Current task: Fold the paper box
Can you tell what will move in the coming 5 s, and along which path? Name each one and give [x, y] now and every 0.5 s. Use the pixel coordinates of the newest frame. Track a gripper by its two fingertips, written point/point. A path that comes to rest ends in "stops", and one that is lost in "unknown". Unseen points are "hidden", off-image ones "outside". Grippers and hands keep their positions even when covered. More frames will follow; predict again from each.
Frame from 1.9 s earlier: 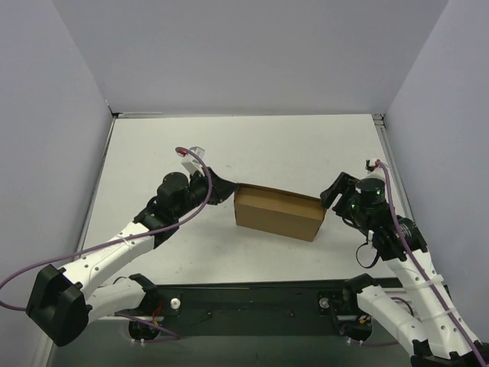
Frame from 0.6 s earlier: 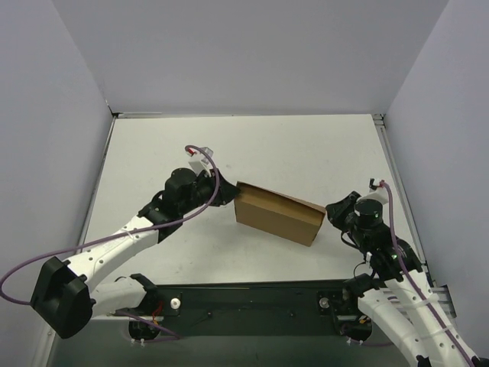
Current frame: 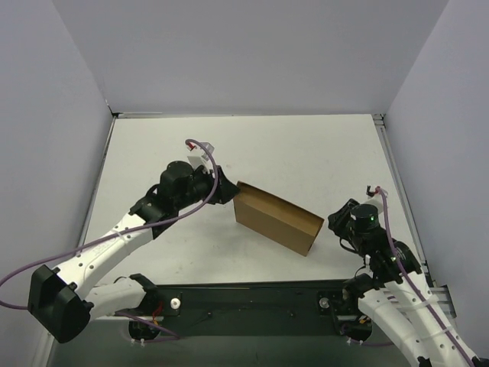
robot's left gripper: [227, 186]/[239, 188] [232, 182]/[242, 186] [236, 186]/[240, 188] [240, 188]/[241, 188] [241, 188]/[242, 188] stops
robot's right gripper: [329, 217]/[333, 219] [328, 212]/[346, 217] [315, 205]/[334, 202] [295, 202]/[312, 193] [283, 203]/[289, 198] [282, 207]/[282, 206] [282, 210]/[282, 210] [281, 213]/[281, 213] [277, 219]/[290, 210] [305, 208]/[324, 208] [322, 226]/[334, 234]

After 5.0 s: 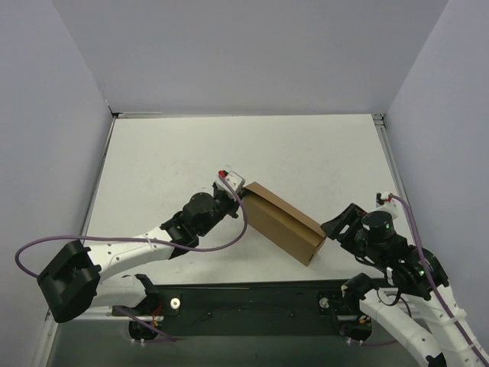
robot's left gripper: [244, 190]/[245, 190] [245, 189]/[246, 190] [245, 189]/[246, 190] [243, 190]/[245, 191] [231, 195]/[247, 209] [218, 178]/[238, 188] [234, 180]/[249, 183] [237, 183]/[248, 185] [240, 188]/[246, 190] stops
robot's right gripper: [322, 226]/[334, 234] [323, 231]/[330, 238] [319, 236]/[324, 241] [318, 238]/[322, 241] [319, 236]/[322, 239] stops

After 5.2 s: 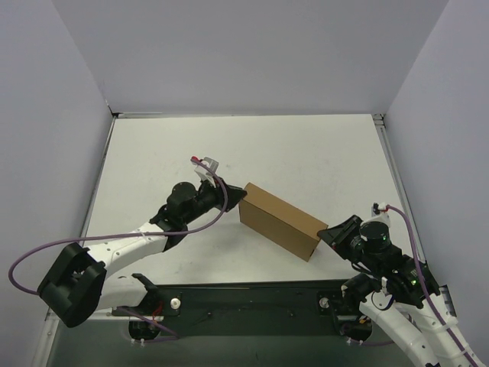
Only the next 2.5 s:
brown cardboard box: [282, 222] [280, 221] [278, 219] [270, 211] [282, 190] [283, 188]
robot's left gripper: [241, 193]/[245, 195] [240, 194]/[244, 196] [234, 196]/[238, 198] [218, 215]/[228, 218] [208, 241]/[224, 243] [192, 194]/[209, 191]
robot's right gripper: [319, 234]/[321, 236] [319, 233]/[321, 235] [314, 232]/[316, 233] [303, 243]/[305, 244] [293, 247]/[309, 250] [292, 203]/[309, 208]

